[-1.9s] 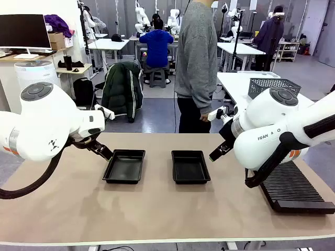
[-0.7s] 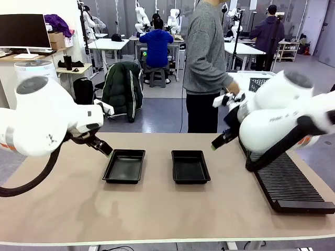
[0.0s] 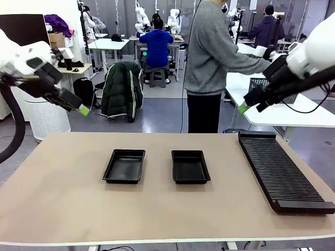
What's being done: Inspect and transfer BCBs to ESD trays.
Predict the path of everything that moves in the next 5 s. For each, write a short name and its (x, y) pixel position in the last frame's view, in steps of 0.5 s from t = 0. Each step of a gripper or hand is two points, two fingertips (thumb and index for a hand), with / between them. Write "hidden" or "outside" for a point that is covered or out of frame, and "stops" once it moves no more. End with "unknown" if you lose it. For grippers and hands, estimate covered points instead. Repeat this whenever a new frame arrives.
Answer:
green circuit board: hidden hidden hidden hidden (271, 68) (262, 57) (259, 56) (258, 55) (257, 56) (256, 58) (255, 60)
hand on the left: (280, 70)/(283, 76) (276, 87)/(278, 92) (278, 82)/(281, 84) (280, 76)/(284, 77) (278, 64)/(282, 63) (266, 56)/(269, 58) (262, 55)/(265, 58) (253, 61)/(254, 65) (247, 65)/(248, 68) (250, 63)/(252, 66) (254, 62)/(255, 64)
hand on the right: outside outside outside outside outside (255, 50)/(260, 48) (258, 53)/(263, 51) (259, 52)/(264, 49) (258, 52)/(264, 48) (255, 54)/(260, 52) (252, 56)/(256, 56)
robot's left gripper: (86, 114)/(72, 109) (77, 97)/(69, 102) (61, 92)/(61, 103) (54, 89)/(59, 106) (46, 89)/(56, 107) (42, 88)/(54, 106) (43, 88)/(55, 107) (43, 90)/(55, 109) (41, 90)/(54, 111) (39, 90)/(53, 112) (37, 90)/(52, 112)
robot's right gripper: (258, 110)/(241, 111) (271, 111)/(256, 102) (280, 113)/(272, 94) (286, 117)/(284, 94) (291, 116)/(294, 90) (292, 118)/(295, 92) (293, 118)/(296, 92) (297, 118)/(300, 92) stops

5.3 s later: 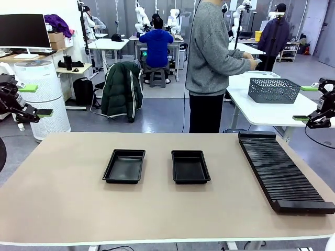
green circuit board: (255, 61) (255, 61) (256, 63) (262, 64) (269, 56) (266, 58) (266, 59) (262, 59) (258, 60) (256, 60) (246, 62)
hand on the left: (255, 61)/(258, 63) (256, 61)/(258, 63) (258, 62)/(259, 65) (263, 62)/(265, 67) (266, 55)/(270, 63) (266, 59)/(266, 63) (267, 60)/(265, 64) (266, 59)/(265, 63) (265, 59)/(264, 63) (264, 59)/(263, 63) (252, 61)/(251, 65)
hand on the right: (250, 57)/(253, 59) (250, 57)/(253, 59) (250, 58)/(253, 60) outside (259, 61)/(263, 59) (257, 62)/(262, 60) (257, 63)/(261, 61) outside outside outside (244, 60)/(247, 62)

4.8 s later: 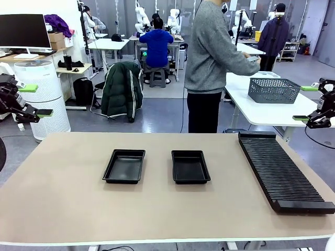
green circuit board: (252, 59) (237, 67) (236, 81) (264, 96) (270, 123) (276, 149) (278, 161) stops
hand on the left: (260, 58)/(259, 62) (240, 66)/(238, 70) (198, 95)/(200, 102) (173, 117)/(178, 110) (168, 119)/(174, 113) (164, 120)/(171, 116) (158, 124)/(165, 120) (153, 129)/(159, 124) (161, 132)/(159, 135) (178, 130)/(175, 133) (212, 114)/(209, 119)
hand on the right: (247, 56)/(250, 57) (240, 65)/(243, 68) (238, 80)/(243, 83) (267, 90)/(272, 92) (274, 117)/(276, 119) (280, 143)/(279, 145) (270, 139)/(271, 142) (250, 115)/(255, 118) (222, 117)/(225, 121) (220, 111)/(221, 115) (221, 106)/(220, 109)

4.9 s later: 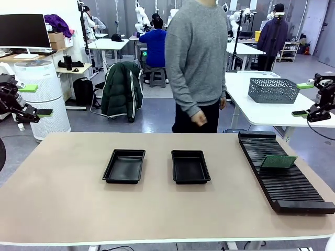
green circuit board: hidden hidden hidden hidden hidden hidden hidden (272, 82) (265, 72) (260, 64) (263, 61)
hand on the left: (206, 121)/(202, 125) (237, 89)/(237, 94) (264, 72)/(264, 78) (274, 80)/(273, 86) (274, 86)/(274, 91) (274, 86)/(273, 92) (277, 85)/(278, 88) (278, 78)/(283, 78) (271, 66)/(277, 67) (267, 57)/(272, 58) (269, 57)/(274, 56)
hand on the right: (221, 106)/(220, 109) outside outside outside outside outside outside outside outside (262, 53)/(268, 52) (262, 54)/(268, 51)
robot's right gripper: (294, 114)/(297, 88) (297, 115)/(297, 97) (307, 123)/(317, 122) (307, 123)/(325, 132) (298, 121)/(314, 134) (301, 122)/(316, 138) (301, 121)/(316, 137) (301, 121)/(315, 137) (297, 127)/(309, 144) (290, 138)/(302, 155) (284, 143)/(296, 161)

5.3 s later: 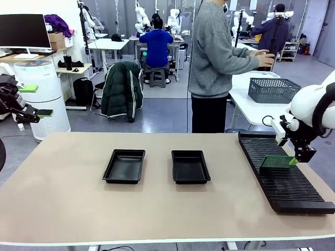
green circuit board: (278, 162) (278, 162) (278, 162) (278, 162) (278, 162) (278, 161) (277, 161) (283, 146) (293, 129) (302, 113) (306, 106)
hand on the left: (270, 56)/(274, 55) (252, 69)/(254, 72) (249, 67)/(250, 70) (253, 65)/(255, 67) (260, 63)/(261, 65) (263, 62)/(264, 65) (263, 62)/(265, 64) (266, 63)/(268, 65) (267, 60)/(270, 65) (268, 55)/(270, 64) (270, 58)/(268, 63)
hand on the right: (261, 54)/(269, 51) (256, 60)/(271, 49) (256, 61)/(270, 50) (257, 61)/(268, 56) (257, 60)/(263, 60) (257, 59)/(260, 60) (256, 59)/(260, 60) outside outside (248, 60)/(253, 61) (245, 61)/(249, 62)
robot's right gripper: (282, 146)/(292, 164) (280, 150)/(289, 165) (281, 155)/(286, 164) (282, 159)/(283, 162) (282, 159)/(282, 159) (282, 159)/(282, 159) (282, 158)/(282, 158) (286, 146)/(286, 146) (296, 125)/(296, 126) (307, 108)/(307, 108) (311, 102)/(311, 102)

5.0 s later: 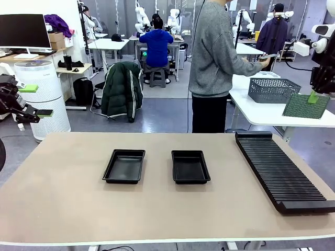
green circuit board: (306, 106) (306, 106) (306, 106) (295, 107) (277, 108) (251, 114) (223, 120) (201, 123) (185, 124) (166, 128) (154, 132)
green circuit board: (268, 56) (267, 58) (263, 58) (260, 58) (257, 59) hidden hidden hidden hidden (279, 121) (280, 140)
hand on the left: (270, 58)/(268, 63) (269, 59)/(267, 63) (268, 59)/(266, 63) (267, 59)/(265, 63) (265, 59)/(263, 63) (242, 74)/(240, 79) (214, 93)/(213, 98) (189, 108)/(189, 110) (172, 115)/(176, 114) (168, 118)/(172, 118) (169, 119)/(173, 118)
hand on the right: (245, 61)/(249, 62) (245, 61)/(249, 63) (250, 61)/(255, 62) (251, 60)/(256, 61) (248, 59)/(252, 60) outside outside outside outside (286, 113)/(286, 115) (287, 131)/(284, 133)
robot's right gripper: (311, 102)/(311, 102) (310, 102)/(310, 102) (310, 102)/(310, 102) (309, 102)/(309, 102) (285, 104)/(285, 104) (249, 109)/(248, 109) (224, 119)/(223, 119) (201, 119)/(201, 119) (187, 121)/(187, 121) (169, 126)/(168, 125) (150, 132)/(150, 132)

